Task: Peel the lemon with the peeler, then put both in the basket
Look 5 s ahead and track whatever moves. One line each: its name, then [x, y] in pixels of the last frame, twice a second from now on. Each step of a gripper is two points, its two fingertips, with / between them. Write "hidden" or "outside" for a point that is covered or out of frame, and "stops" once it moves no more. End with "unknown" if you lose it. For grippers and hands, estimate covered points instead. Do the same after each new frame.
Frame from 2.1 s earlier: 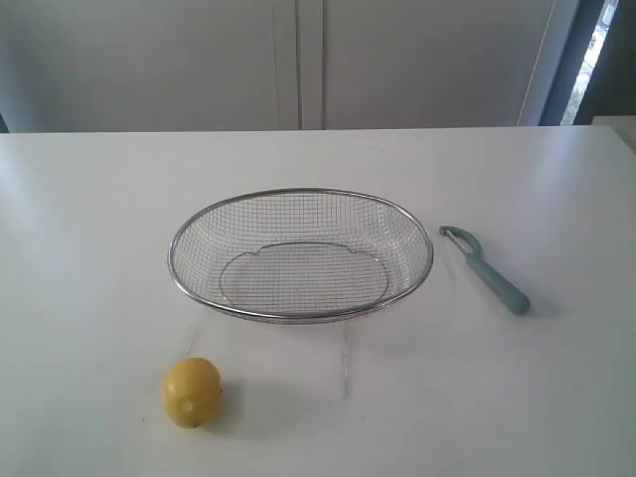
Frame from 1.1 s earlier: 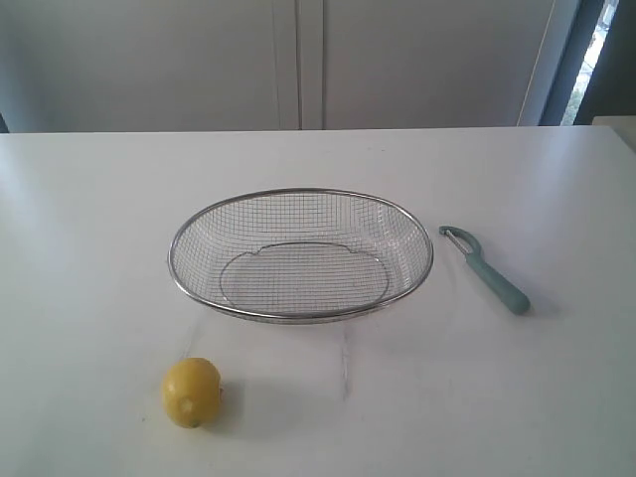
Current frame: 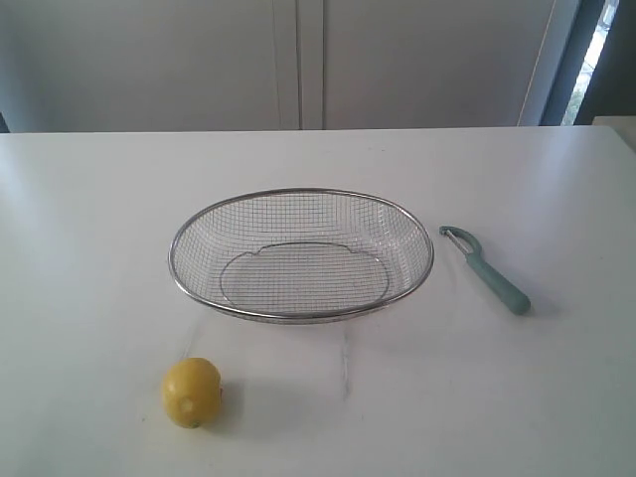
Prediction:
teal peeler: [486, 270] [486, 270] [486, 270] [486, 270] [486, 270] [486, 270] [486, 270] [485, 271] [484, 272] [482, 273] [493, 249]
robot's right gripper: outside outside [612, 181]/[612, 181] outside [501, 251]/[522, 237] [495, 276]/[522, 255] [494, 279]/[520, 257] [479, 288]/[504, 267] [478, 296]/[503, 275] [478, 297]/[502, 279] [487, 273]/[505, 264]

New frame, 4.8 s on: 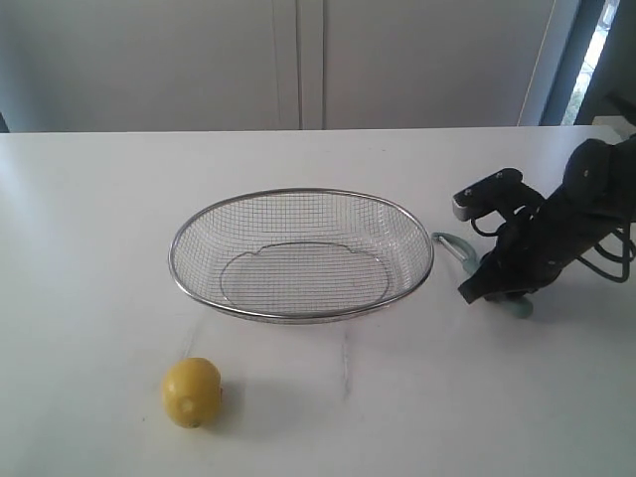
teal peeler: [484, 275] [507, 210] [448, 211] [432, 188] [430, 186] [426, 183] stops
robot's left gripper: outside outside outside outside outside outside outside outside [74, 323]/[76, 324] [199, 379]/[203, 380] [137, 352]/[142, 353]
robot's right gripper: [482, 295]/[499, 286] [500, 232]/[522, 226] [444, 228]/[464, 227] [426, 208]/[445, 208] [424, 207]/[444, 207] [419, 202]/[438, 203] [415, 204]/[434, 206] stops

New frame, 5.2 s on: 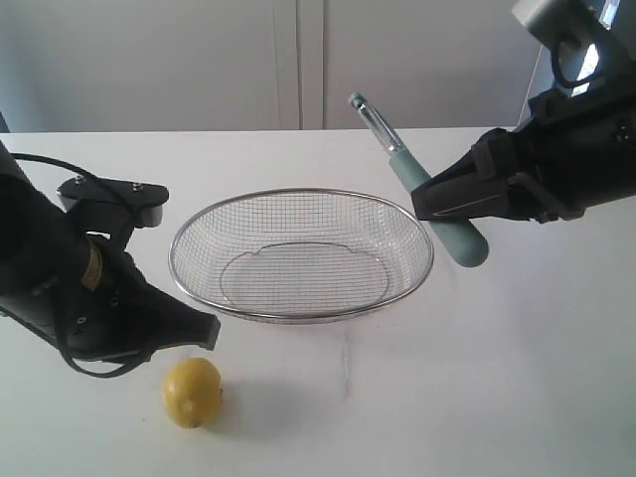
yellow lemon: [192, 393] [192, 393] [194, 393] [196, 393] [184, 368] [144, 308] [85, 258] [138, 270] [153, 274] [165, 280] [170, 283]
teal peeler: [421, 184] [421, 184] [421, 185] [421, 185] [422, 185] [420, 185] [406, 199] [303, 304] [265, 333] [256, 338] [256, 332]
robot's left gripper: [139, 346]/[149, 346] [125, 369]/[236, 357] [143, 395]/[247, 384] [154, 406]/[255, 397] [172, 379]/[238, 386] [121, 281]/[168, 338] [90, 226]/[134, 308] [140, 230]/[179, 311] [146, 228]/[185, 308] [172, 246]/[209, 321] [172, 246]/[210, 320]
robot's right gripper: [415, 205]/[433, 206] [415, 205]/[433, 206] [415, 205]/[433, 206] [415, 206]/[433, 207] [415, 206]/[433, 207] [416, 202]/[435, 203] [397, 224]/[417, 222] [299, 328]/[318, 322] [250, 369]/[271, 360] [250, 364]/[271, 355] [250, 362]/[271, 353]

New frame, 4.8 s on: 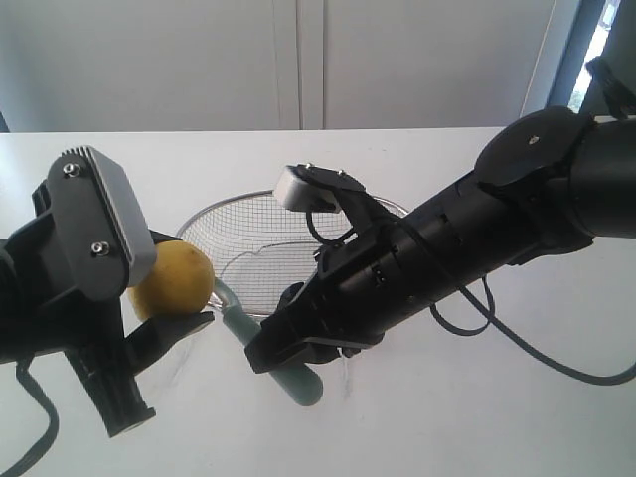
teal peeler: [256, 338] [256, 323] [259, 292] [312, 237] [364, 241] [299, 329] [256, 349] [250, 339] [250, 325] [250, 287] [278, 245]
robot's right gripper: [250, 364]/[271, 355] [251, 351]/[271, 342] [255, 331]/[275, 320] [313, 259]/[335, 244] [367, 268]/[390, 259] [291, 352]/[313, 345] [242, 378]/[265, 370] [242, 363]/[265, 353] [242, 351]/[265, 341] [246, 318]/[268, 307] [270, 278]/[294, 264]

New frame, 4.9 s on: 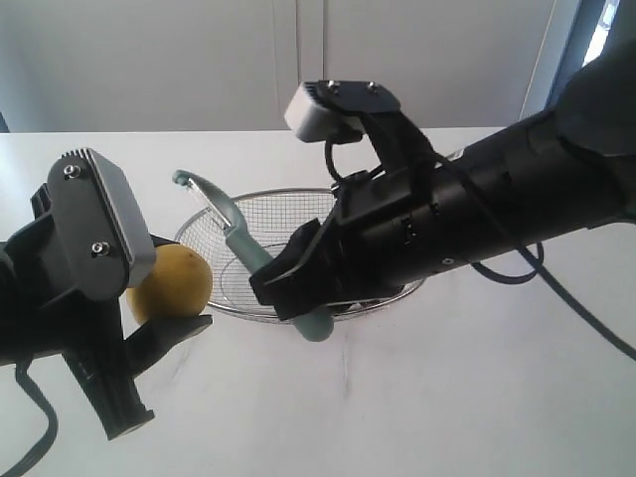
teal peeler: [256, 257] [364, 194] [339, 246] [313, 290] [289, 307] [266, 325] [258, 313] [276, 259] [348, 189] [374, 238] [327, 292]
robot's right gripper: [257, 290]/[280, 277] [355, 225]/[379, 216] [346, 288]/[368, 282] [303, 312]/[324, 308] [246, 375]/[269, 366] [241, 368]/[264, 359] [246, 351]/[268, 341] [267, 304]/[289, 296] [343, 217]/[367, 204] [375, 261]/[398, 250] [311, 323]/[333, 313]

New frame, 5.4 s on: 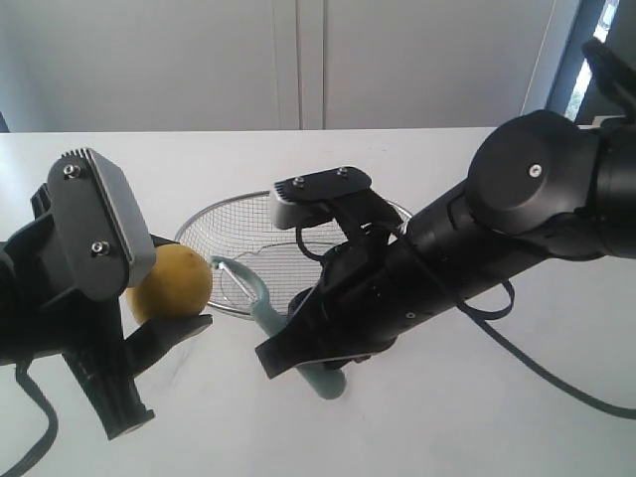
teal peeler: [281, 328] [256, 347] [255, 329] [257, 306] [308, 214] [370, 140] [393, 142] [369, 175] [361, 196] [360, 215] [359, 235]
robot's right gripper: [277, 354]/[300, 341] [248, 372]/[272, 359] [248, 360]/[271, 347] [249, 342]/[273, 328] [269, 281]/[293, 268] [407, 193]/[431, 170] [405, 162]/[431, 139] [380, 180]/[404, 168] [356, 219]/[375, 210] [351, 246]/[370, 238] [352, 263]/[371, 254]

